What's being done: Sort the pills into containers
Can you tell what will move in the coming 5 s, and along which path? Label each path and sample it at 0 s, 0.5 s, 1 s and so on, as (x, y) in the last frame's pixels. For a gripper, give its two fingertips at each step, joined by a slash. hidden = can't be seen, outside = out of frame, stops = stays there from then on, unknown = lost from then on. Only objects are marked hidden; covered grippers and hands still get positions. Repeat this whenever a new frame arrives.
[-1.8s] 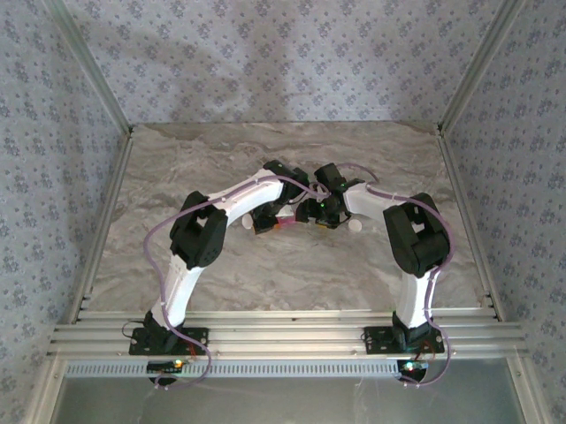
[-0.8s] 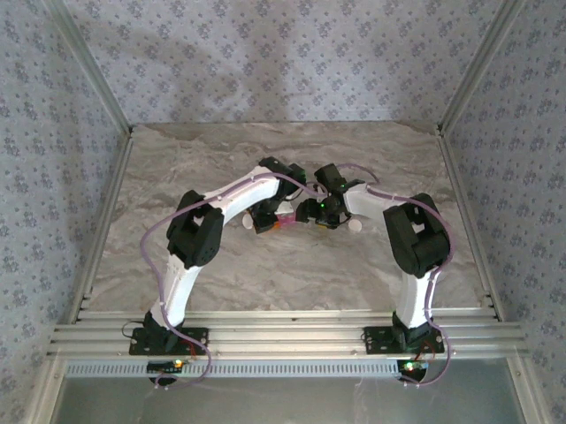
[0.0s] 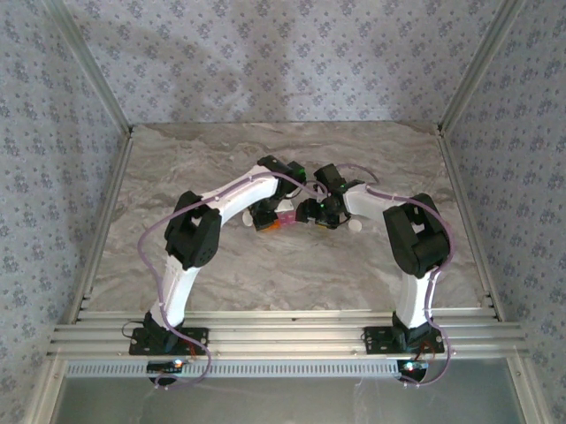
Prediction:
white pill bottle: (254, 220) (255, 222) (255, 223) (254, 223) (252, 222) (252, 220) (253, 219) (251, 221) (251, 218) (253, 212) (254, 206)

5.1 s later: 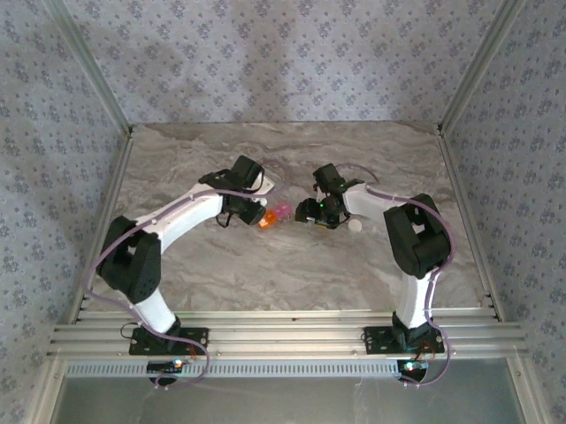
white pill bottle: (255, 205) (262, 184) (276, 153) (286, 138) (291, 134) (292, 132) (292, 132) (292, 139) (296, 159) (307, 179) (321, 187)
white bottle cap: (355, 225) (355, 225) (355, 225) (355, 225) (355, 226) (355, 227) (353, 215) (349, 185) (347, 167) (343, 171) (336, 177)
robot's left gripper: (248, 207)/(257, 215) (256, 187)/(267, 195) (271, 149)/(282, 157) (285, 135)/(296, 143) (289, 130)/(299, 138) (290, 131)/(300, 139) (290, 131)/(300, 139) (288, 135)/(297, 143) (294, 155)/(302, 164) (312, 182)/(318, 192) (324, 180)/(329, 191)
robot's right gripper: (300, 220)/(317, 224) (313, 209)/(331, 216) (347, 207)/(365, 215) (349, 219)/(369, 224) (347, 224)/(367, 227) (351, 226)/(361, 228) (349, 220)/(359, 221) (344, 181)/(354, 184) (342, 161)/(352, 164) (340, 170)/(351, 173) (332, 175)/(342, 178)

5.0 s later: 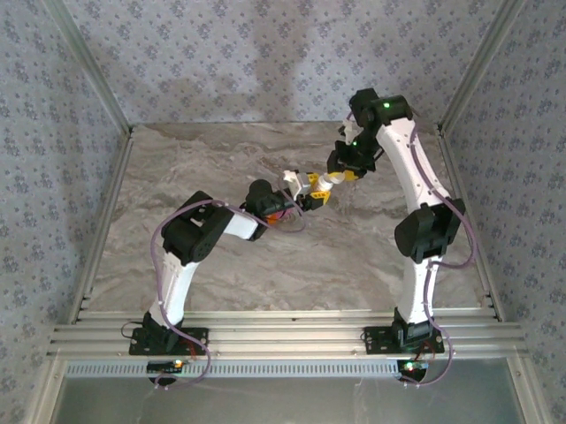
white pill bottle: (321, 187) (323, 189) (324, 191) (325, 194) (326, 198) (326, 196) (325, 194) (324, 193) (325, 195) (325, 197) (327, 192)
white bottle cap: (336, 177) (330, 179) (332, 183) (332, 185) (333, 188) (336, 189) (334, 187) (331, 186) (332, 188) (332, 189) (334, 185)
robot's left gripper: (324, 180)/(329, 191) (325, 184)/(329, 195) (325, 186)/(329, 196) (326, 188)/(330, 199) (328, 192)/(332, 203) (328, 191)/(332, 202) (327, 187)/(331, 198) (326, 188)/(330, 199) (327, 190)/(331, 201) (327, 191)/(331, 202) (328, 186)/(332, 197)
robot's right gripper: (332, 175)/(342, 178) (326, 179)/(336, 181) (327, 184)/(337, 186) (330, 184)/(340, 186) (327, 189)/(337, 191) (332, 190)/(342, 192) (328, 185)/(338, 187) (325, 184)/(335, 187) (328, 189)/(337, 192) (327, 190)/(337, 192) (323, 188)/(338, 192)

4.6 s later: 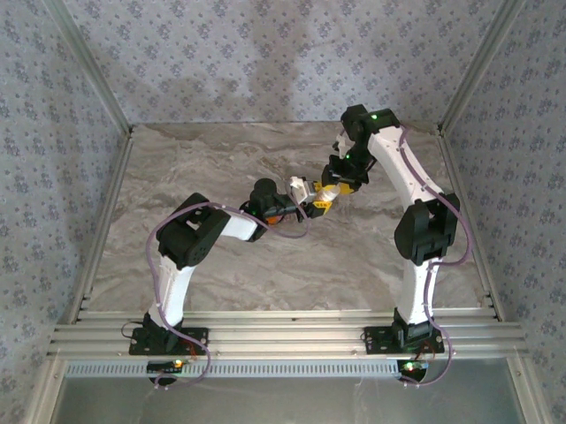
white pill bottle: (325, 197) (327, 191) (327, 185) (324, 171) (321, 161) (317, 157) (314, 153) (312, 152) stops
white bottle cap: (332, 189) (334, 184) (334, 176) (331, 163) (326, 153) (323, 148) (319, 144) stops
robot's left gripper: (327, 190)/(331, 202) (328, 184)/(332, 195) (327, 180)/(332, 192) (324, 169)/(330, 180) (319, 153)/(325, 164) (313, 149)/(320, 160) stops
robot's right gripper: (326, 190)/(338, 192) (321, 187)/(337, 192) (319, 179)/(341, 187) (328, 159)/(349, 170) (330, 139)/(350, 150) (328, 134)/(349, 144) (319, 135)/(340, 143) (311, 140)/(332, 147) (310, 139)/(330, 146) (310, 141)/(325, 146) (311, 143)/(322, 148)

